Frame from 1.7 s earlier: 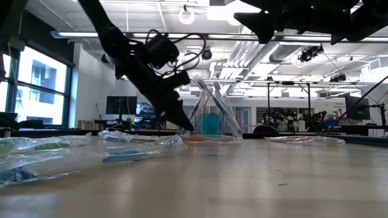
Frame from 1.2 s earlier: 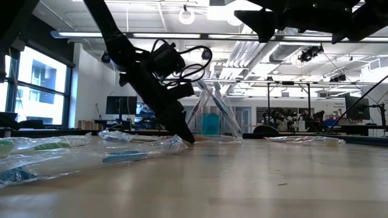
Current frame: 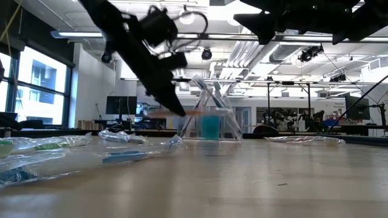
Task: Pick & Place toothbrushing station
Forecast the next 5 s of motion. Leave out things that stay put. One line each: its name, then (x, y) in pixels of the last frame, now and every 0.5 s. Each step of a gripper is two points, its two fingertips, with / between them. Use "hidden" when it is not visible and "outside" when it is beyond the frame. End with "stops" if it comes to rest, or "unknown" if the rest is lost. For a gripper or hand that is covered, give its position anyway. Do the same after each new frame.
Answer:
orange wrapped toothbrush: (189, 113) (166, 94) (157, 78) (167, 64) (175, 56) (176, 64) (185, 74) (197, 84) (197, 93) (195, 98) (193, 104)
robot's left gripper: (183, 113)/(183, 113) (164, 77)/(165, 77) (162, 78)/(162, 77) (160, 79)/(161, 79) (175, 60)/(175, 59) (170, 61)/(170, 60) (185, 73)/(186, 72) (199, 87)/(199, 86) (198, 92)/(198, 91) (202, 98)/(203, 97) (196, 98)/(197, 98)

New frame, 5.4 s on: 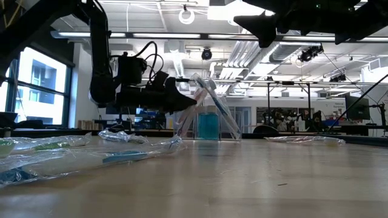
robot's left gripper: (195, 105)/(196, 102) (196, 103)/(197, 100) (197, 89)/(198, 86) (184, 69)/(186, 66) (177, 68)/(178, 64) (175, 73)/(176, 69) (175, 74)/(176, 70) (175, 74)/(176, 70) (175, 74)/(176, 70) (174, 68)/(175, 64) (170, 52)/(170, 48)
robot's right gripper: outside/(234, 18) outside/(234, 19) (233, 24)/(236, 38) (236, 59)/(242, 66) (231, 72)/(231, 72) (220, 84)/(220, 84) (216, 81)/(216, 81) (206, 71)/(206, 71) (197, 74)/(197, 74) (201, 42)/(201, 42) (249, 51)/(249, 51)

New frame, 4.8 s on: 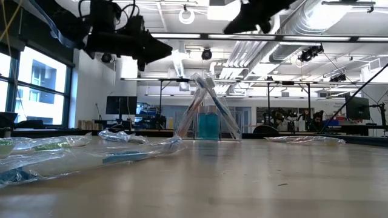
dark grey wrapped toothbrush: hidden hidden hidden hidden hidden hidden hidden hidden hidden (358, 91) (305, 42)
robot's left gripper: (172, 53)/(173, 49) (167, 51)/(167, 46) (164, 57)/(164, 52) (159, 67)/(158, 62) (157, 72)/(155, 67) (157, 71)/(155, 67) (154, 75)/(152, 71) (153, 76)/(152, 72) (153, 79)/(152, 75) (154, 84)/(152, 80) (154, 84)/(152, 80)
robot's right gripper: (224, 33)/(224, 33) (269, 57)/(269, 57) (303, 40)/(302, 42) outside/(355, 25) outside outside outside outside outside (360, 99)/(360, 99) (277, 10)/(277, 10)

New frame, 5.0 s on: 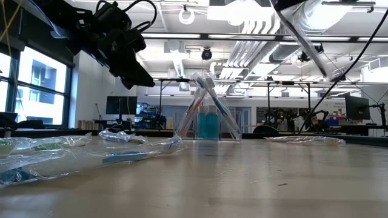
dark grey wrapped toothbrush: (301, 39) (281, 58) (259, 69) (237, 79) (233, 98) (233, 107) (232, 107) (233, 106) stops
robot's left gripper: (154, 84)/(152, 80) (154, 84)/(153, 80) (155, 83)/(153, 79) (155, 83)/(153, 79) (155, 83)/(153, 79) (155, 83)/(153, 79) (155, 83)/(153, 79) (152, 81)/(149, 76) (140, 71)/(135, 63) (94, 86)/(91, 75) (70, 101)/(68, 92)
robot's right gripper: (277, 9)/(277, 9) (268, 34)/(268, 34) (241, 29)/(241, 29) (232, 59)/(232, 59) (229, 81)/(229, 81) (228, 91)/(228, 91) (226, 93)/(228, 95) (223, 76)/(231, 81) (233, 64)/(239, 71) (236, 55)/(239, 64) (236, 54)/(239, 63)

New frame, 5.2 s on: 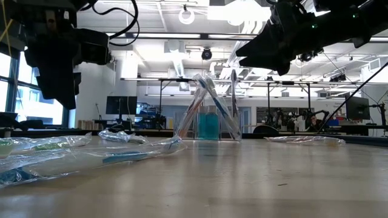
blue wrapped toothbrush: (119, 137) (119, 137) (119, 137) (119, 137) (119, 137) (119, 137) (119, 137) (118, 137) (105, 136) (121, 90) (166, 31)
robot's left gripper: (73, 106)/(72, 98) (95, 88)/(90, 82) (110, 91)/(105, 84) (115, 94)/(112, 92) (123, 96)/(127, 95) (112, 110)/(112, 113) (113, 127)/(106, 134) (108, 138)/(100, 144) (99, 141)/(98, 142) (119, 96)/(118, 96) (162, 29)/(161, 31)
robot's right gripper: (236, 54)/(239, 63) (237, 55)/(239, 63) (237, 57)/(240, 65) (237, 57)/(240, 65) (237, 56)/(240, 65) (237, 56)/(240, 65) (237, 56)/(240, 65) (237, 57)/(240, 65) (237, 57)/(240, 65) (237, 57)/(240, 66) (238, 41)/(238, 58)

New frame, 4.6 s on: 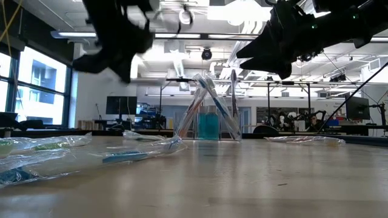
blue wrapped toothbrush: (126, 79) (176, 20) (220, 9) (234, 8) (243, 19) (256, 19) (263, 11) (265, 16) (261, 42) (255, 59) (249, 60)
robot's left gripper: (129, 80)/(129, 80) (171, 17)/(170, 19) (215, 13)/(215, 14) (227, 12)/(226, 13) (232, 16)/(231, 17) (240, 26)/(240, 27) (244, 17)/(243, 18) (248, 15)/(248, 16) (247, 21)/(246, 25) (249, 15)/(246, 21) (214, 23)/(213, 27)
robot's right gripper: (237, 56)/(240, 66) (237, 37)/(237, 55) (238, 15)/(234, 36) (239, 6)/(232, 32) outside/(230, 27) (238, 3)/(230, 29) (235, 11)/(229, 35) (235, 12)/(229, 34) (233, 19)/(233, 20) (233, 22)/(233, 23) (232, 35)/(232, 36)

